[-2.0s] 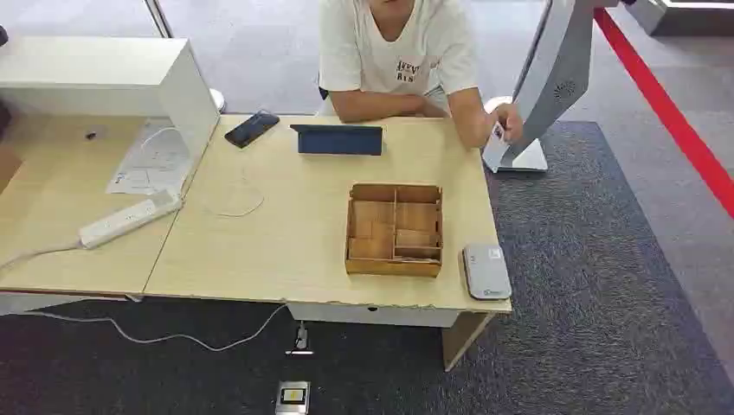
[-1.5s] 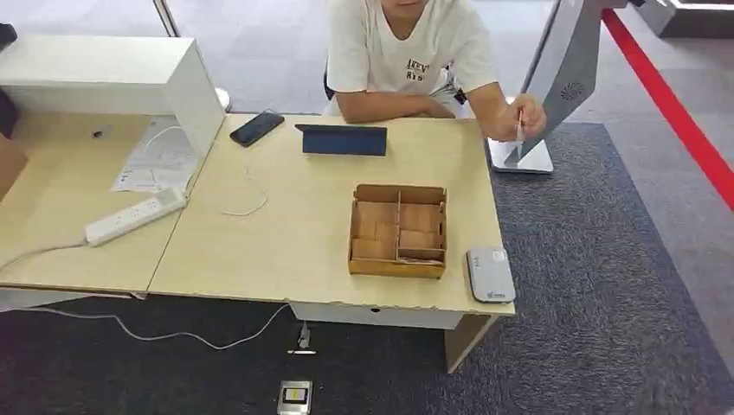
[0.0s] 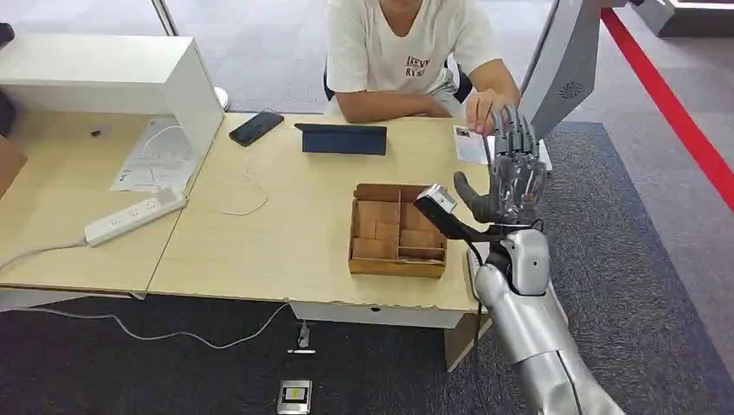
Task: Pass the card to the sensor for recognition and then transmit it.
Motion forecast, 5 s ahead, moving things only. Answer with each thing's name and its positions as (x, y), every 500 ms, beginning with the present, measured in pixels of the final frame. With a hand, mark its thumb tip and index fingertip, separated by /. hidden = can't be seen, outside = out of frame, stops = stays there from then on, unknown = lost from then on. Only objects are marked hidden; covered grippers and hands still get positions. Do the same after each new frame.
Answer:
white ID card: (470, 144) (470, 171) (473, 170) (476, 170) (485, 221) (485, 231) (480, 253) (482, 264) (485, 268) (484, 267) (498, 196)
robot hand: (459, 174)/(495, 111) (464, 187)/(499, 109) (469, 182)/(489, 130) (474, 176)/(479, 150) (490, 224)/(485, 214) (485, 234)/(477, 224) (476, 253)/(476, 242) (480, 264)/(478, 254) (487, 269)/(481, 260) (486, 269)/(481, 259) (496, 202)/(488, 191)
human hand on the right: (470, 126)/(479, 131) (468, 154)/(478, 157) (457, 145)/(466, 151) (446, 136)/(454, 145) (439, 142)/(445, 154) (430, 172)/(438, 181) (426, 178)/(435, 187) (425, 178)/(435, 187) (424, 178)/(434, 187) (423, 178)/(434, 187) (458, 133)/(460, 146)

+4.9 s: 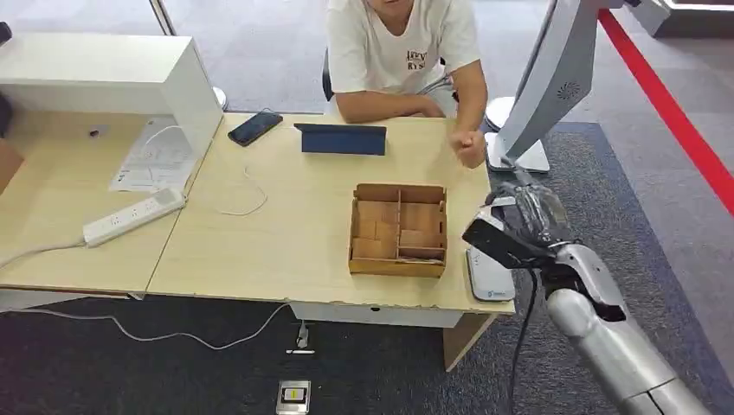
white ID card: (498, 203) (500, 167) (474, 159) (463, 157) (449, 155) (439, 155) stops
robot hand: (497, 209)/(489, 198) (493, 173)/(487, 162) (469, 165)/(463, 153) (458, 169)/(457, 145) (448, 183)/(462, 130) (433, 188)/(455, 133) (420, 186)/(440, 150) (417, 274)/(434, 198) (418, 310)/(409, 228) (396, 303)/(395, 238) (404, 291)/(402, 229)
human hand on the right: (456, 140)/(460, 151) (462, 104)/(459, 123) (452, 136)/(458, 148) (450, 148)/(460, 158) (447, 142)/(455, 151) (444, 153)/(451, 161) (445, 177)/(452, 187) stops

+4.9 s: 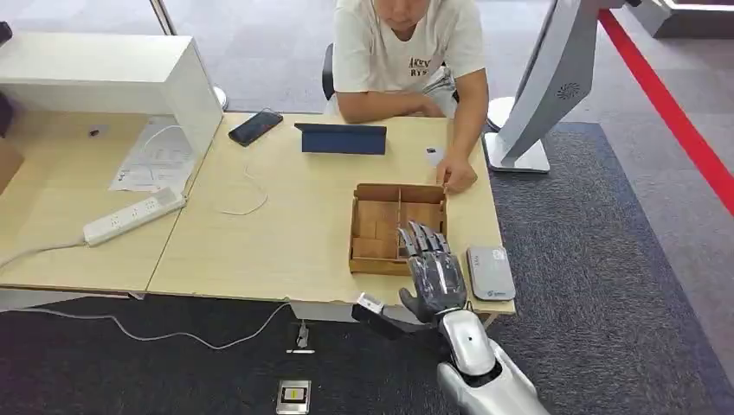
robot hand: (403, 291)/(400, 229) (409, 290)/(409, 230) (415, 289)/(418, 231) (421, 288)/(427, 232) (425, 283)/(431, 226) (429, 279)/(434, 222) (429, 280)/(434, 223) (429, 282)/(433, 224) (429, 282)/(432, 225) (428, 279)/(431, 227) (425, 274)/(428, 229)

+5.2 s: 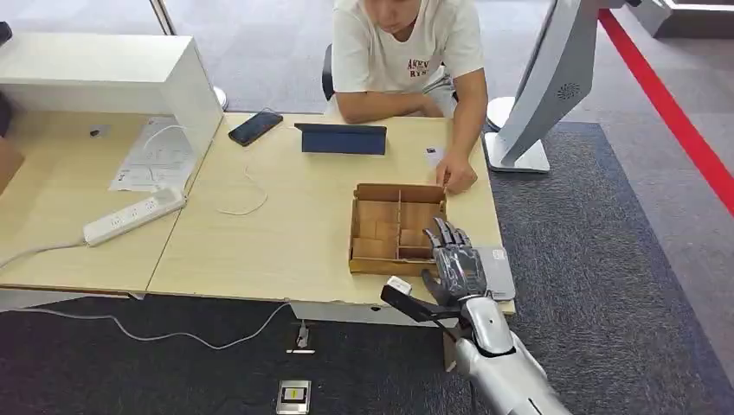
yellow-brown patterned card: (420, 260) (422, 256) (421, 253) (437, 221) (441, 191) (442, 112) (487, 101) (466, 99) (425, 93) (422, 151) (428, 226)
robot hand: (424, 272)/(427, 230) (425, 259)/(429, 245) (427, 255)/(427, 242) (445, 220)/(441, 210) (450, 187)/(447, 177) (454, 106)/(452, 93) (502, 94)/(497, 81) (525, 112)/(542, 67) (539, 133)/(583, 48) outside outside
human hand on the right: (439, 180)/(446, 188) (440, 182)/(447, 189) (440, 182)/(447, 189) (447, 174)/(455, 182) (448, 152)/(459, 166) (435, 120)/(448, 133) (473, 108)/(484, 120) (455, 107)/(459, 116) (418, 107)/(416, 113) (420, 138)/(421, 148) (431, 178)/(439, 193)
human hand on the left: (435, 108)/(444, 116) (435, 108)/(444, 116) (435, 108)/(444, 116) (435, 108)/(444, 116) (434, 108)/(443, 116) (432, 108)/(442, 116) (432, 108)/(442, 116) (419, 107)/(428, 109) (401, 106)/(411, 101) (406, 158)/(416, 158) (417, 223)/(427, 230)

